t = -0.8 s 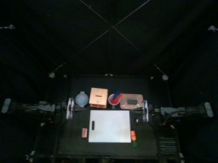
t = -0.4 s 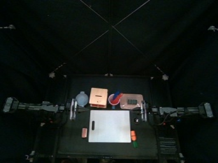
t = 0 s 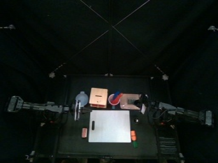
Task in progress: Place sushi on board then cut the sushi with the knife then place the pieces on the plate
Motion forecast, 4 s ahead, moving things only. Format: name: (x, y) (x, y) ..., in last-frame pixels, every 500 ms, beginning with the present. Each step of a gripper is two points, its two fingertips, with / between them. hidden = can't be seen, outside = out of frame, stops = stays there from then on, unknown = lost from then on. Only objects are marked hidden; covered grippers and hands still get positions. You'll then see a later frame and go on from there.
dark green toy sushi roll: (132, 102) (132, 102) (132, 102) (132, 102) (132, 102) (131, 104) (130, 107) (127, 111) (121, 116)
right gripper: (134, 102)/(134, 104) (131, 98)/(129, 104) (131, 98)/(130, 105) (131, 99)/(130, 105) (131, 100)/(130, 104) (130, 102)/(129, 106) (130, 105)/(128, 108) (127, 109)/(125, 112) (122, 114)/(119, 118)

